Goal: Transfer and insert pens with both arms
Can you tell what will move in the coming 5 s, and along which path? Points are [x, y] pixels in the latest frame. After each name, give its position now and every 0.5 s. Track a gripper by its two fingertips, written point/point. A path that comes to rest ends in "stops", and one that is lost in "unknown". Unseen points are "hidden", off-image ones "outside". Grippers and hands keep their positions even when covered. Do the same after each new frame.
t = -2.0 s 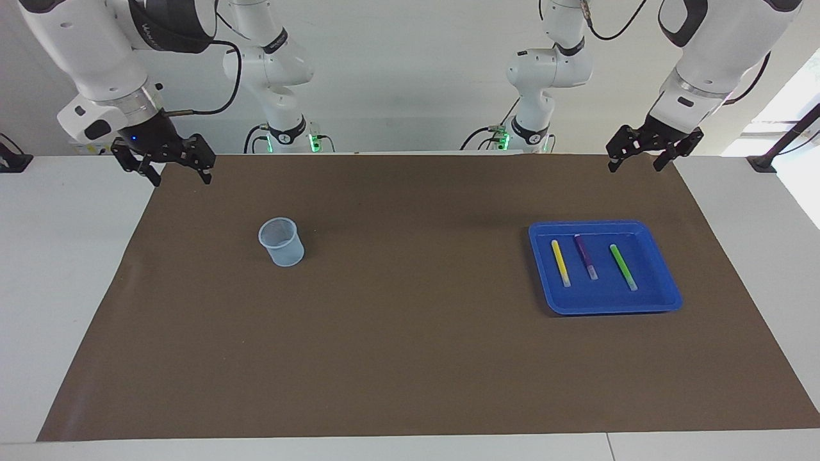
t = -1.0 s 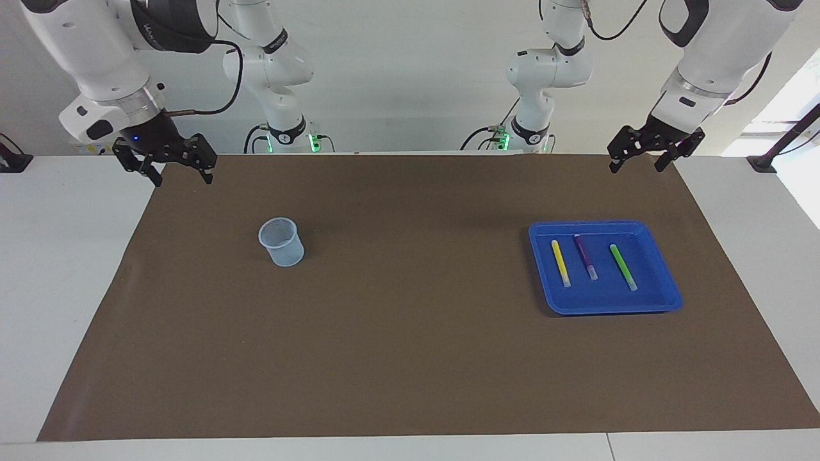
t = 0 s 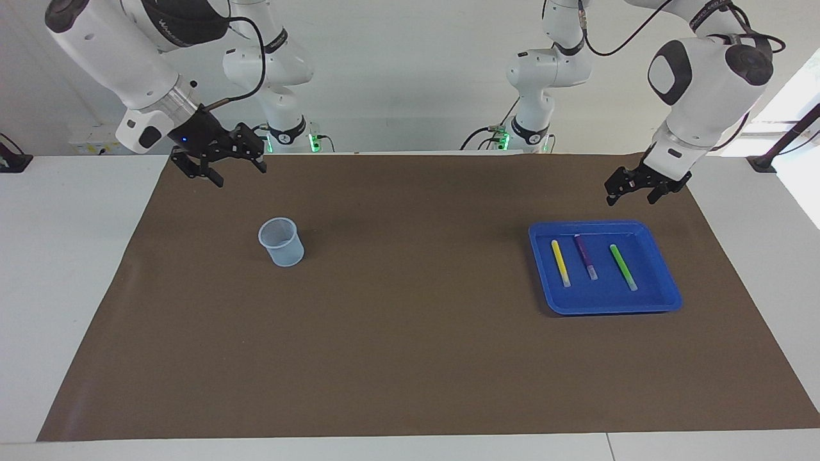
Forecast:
green pen: [623, 268] [623, 268] [623, 268] [623, 268] [623, 268] [621, 268] [623, 268] [627, 260] [574, 223] [492, 187] [449, 181]
robot's left gripper: [613, 202]/[651, 200] [623, 228]/[658, 228] [614, 254]/[647, 254] [608, 264]/[637, 264] [609, 265]/[635, 265] [618, 267]/[624, 267] [619, 267]/[625, 266] [620, 248]/[626, 247] [554, 212]/[558, 208] [481, 192]/[481, 186] [446, 185]/[446, 179]
robot's right gripper: [224, 183]/[264, 170] [266, 179]/[297, 169] [300, 180]/[330, 170] [335, 182]/[359, 173] [348, 179]/[373, 170] [352, 179]/[376, 170] [353, 179]/[378, 170] [359, 178]/[384, 170] [362, 177]/[386, 168] [402, 167]/[425, 159] [415, 160]/[441, 150]

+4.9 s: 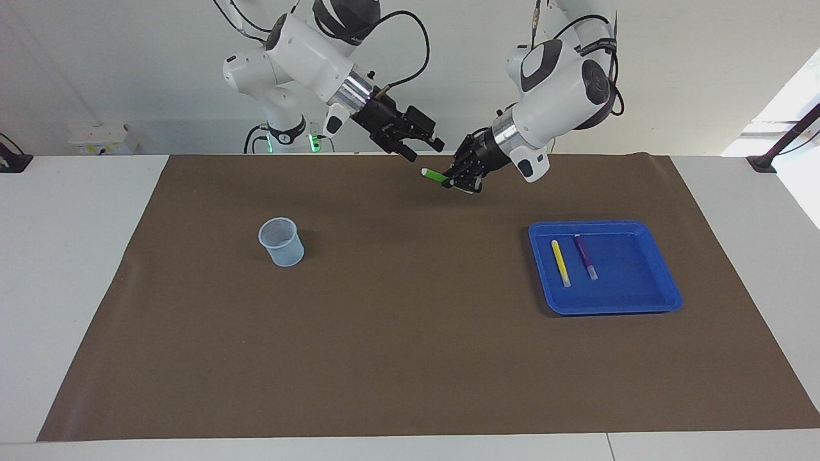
green pen: [448, 181] [451, 181] [450, 179] [450, 179] [450, 179] [449, 178] [448, 178] [448, 178] [442, 180] [384, 181] [307, 190]
robot's left gripper: [446, 186]/[446, 180] [450, 185]/[450, 179] [448, 183]/[448, 177] [447, 182]/[448, 176] [447, 182]/[448, 176] [447, 182]/[447, 176] [447, 182]/[447, 176] [448, 182]/[448, 176] [451, 191]/[454, 161] [469, 197]/[476, 170] [531, 214]/[544, 195]
robot's right gripper: [417, 158]/[442, 148] [415, 164]/[437, 156] [418, 167]/[435, 160] [420, 170]/[437, 164] [427, 166]/[443, 160] [429, 166]/[443, 160] [432, 166]/[439, 163] [433, 166]/[438, 164] [429, 168]/[435, 166] [341, 172]/[347, 169] [273, 184]/[281, 182]

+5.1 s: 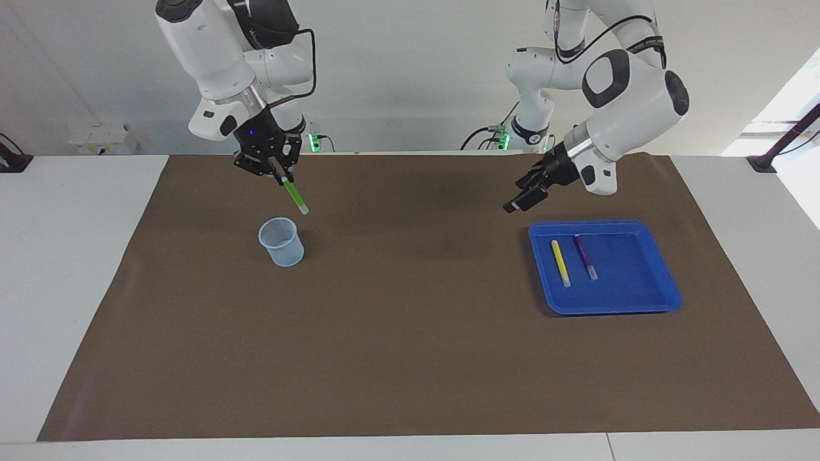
green pen: [292, 192] [268, 212] [268, 230] [268, 234] [274, 234] [277, 240] [281, 248] stops
purple pen: [586, 257] [586, 257] [586, 257] [586, 257] [586, 257] [585, 257] [585, 257] [587, 255] [576, 243] [546, 222] [502, 196]
robot's left gripper: [542, 216]/[557, 199] [583, 232]/[611, 225] [583, 251]/[617, 253] [575, 256]/[608, 259] [572, 258]/[605, 261] [572, 261]/[598, 263] [583, 263]/[589, 263] [587, 259]/[593, 260] [583, 250]/[589, 249] [549, 233]/[552, 229] [501, 200]/[502, 194]
robot's right gripper: [268, 187]/[276, 185] [259, 202]/[267, 201] [257, 220]/[265, 219] [258, 221]/[266, 220] [264, 223]/[271, 222] [265, 224]/[273, 223] [259, 225]/[280, 222] [253, 211]/[291, 206] [278, 160]/[313, 148] [318, 157]/[348, 148] [366, 154]/[394, 149]

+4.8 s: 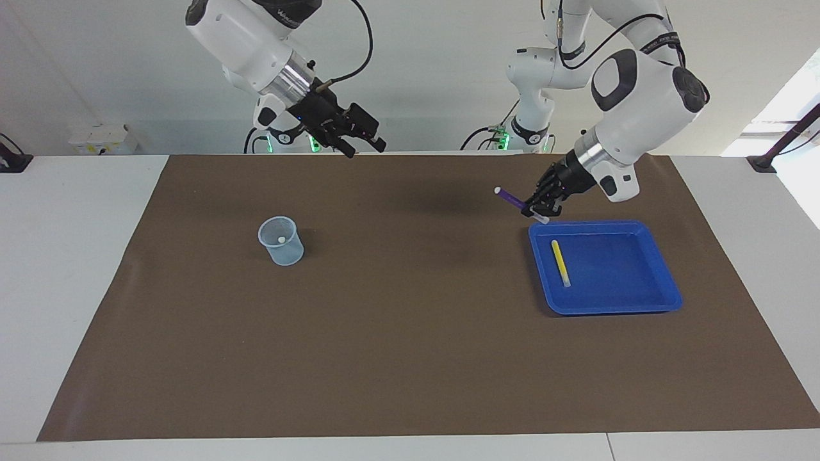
purple pen: [521, 206] [468, 179] [454, 173] [448, 172] [447, 172] [447, 172] [447, 173] [440, 175] [357, 175] [318, 188] [291, 203]
robot's left gripper: [527, 214]/[528, 208] [470, 186]/[471, 181] [455, 180]/[455, 174] [451, 180]/[452, 174] [452, 180]/[452, 174] [452, 180]/[452, 174] [451, 180]/[451, 174] [450, 185]/[450, 166] [465, 195]/[469, 167] [505, 206]/[519, 186] [552, 229]/[576, 220]
robot's right gripper: [354, 154]/[383, 149] [380, 151]/[407, 147] [405, 154]/[433, 146] [418, 160]/[446, 151] [424, 161]/[443, 155] [424, 164]/[440, 158] [431, 162]/[437, 160] [428, 165]/[433, 163] [351, 166]/[358, 164] [261, 183]/[268, 180] [262, 196]/[269, 193]

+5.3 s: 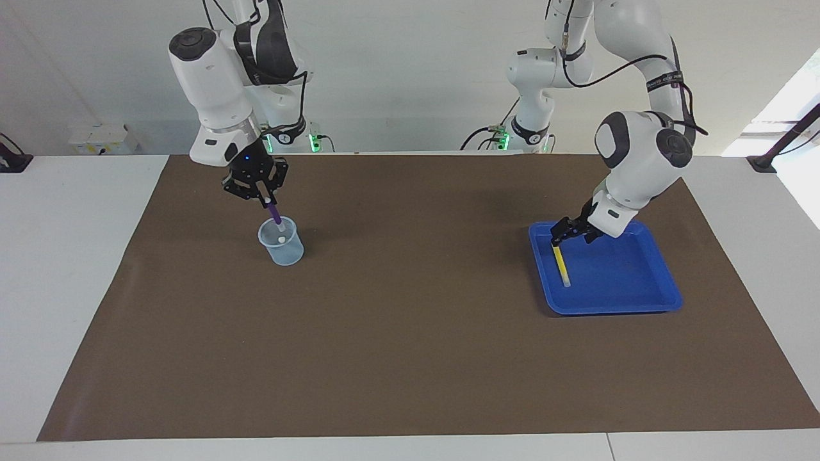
purple pen: [274, 211] [278, 223] [289, 238] [288, 235] [280, 234] stops
yellow pen: [560, 262] [560, 262] [560, 262] [566, 262] [568, 261] [558, 225] [531, 200] [448, 175] [438, 172] [429, 169] [428, 169]
robot's left gripper: [556, 244]/[587, 241] [558, 265]/[591, 266] [555, 273]/[582, 274] [566, 276]/[572, 277] [570, 270]/[576, 270] [562, 240]/[568, 238] [518, 204]/[521, 200] [457, 189]/[458, 183] [444, 181]/[444, 175] stops
robot's right gripper: [266, 206]/[273, 203] [272, 220]/[279, 218] [257, 210]/[292, 196] [280, 167]/[315, 151] [324, 162]/[354, 152] [347, 164]/[374, 156] [373, 164]/[399, 156] [390, 159]/[417, 151] [399, 162]/[422, 155] [408, 160]/[425, 155] [410, 161]/[424, 157]

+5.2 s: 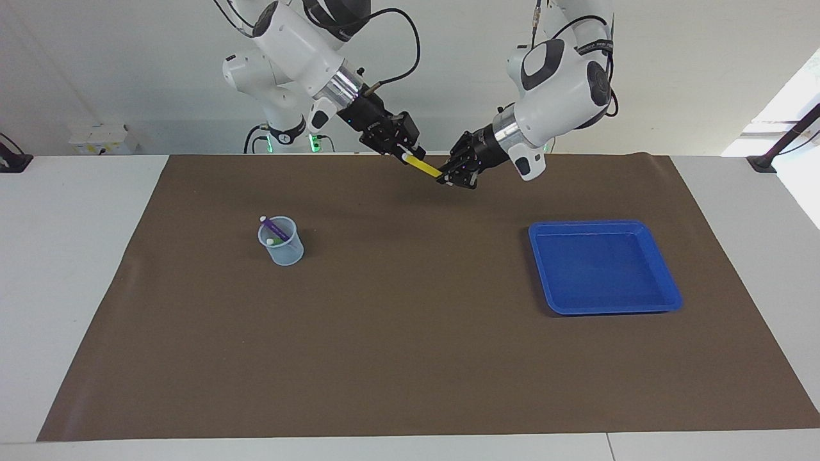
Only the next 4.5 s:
yellow pen: [428, 169] [429, 169] [423, 169] [266, 183] [261, 202] [266, 212] [275, 222] [283, 231] stops
robot's left gripper: [441, 181]/[441, 175] [440, 182]/[440, 171] [442, 186]/[444, 155] [447, 189]/[448, 158] [452, 192]/[453, 162] [496, 203]/[506, 179] [545, 191]/[574, 177] [584, 160]/[628, 156] [594, 161]/[637, 159] [594, 169]/[637, 167]
robot's right gripper: [413, 161]/[420, 159] [413, 161]/[419, 159] [371, 162]/[377, 160] [257, 179]/[265, 176] [250, 195]/[257, 192] [255, 203]/[263, 200] [256, 202]/[265, 199] [242, 202]/[274, 191] [217, 183]/[260, 169] [181, 170]/[229, 165]

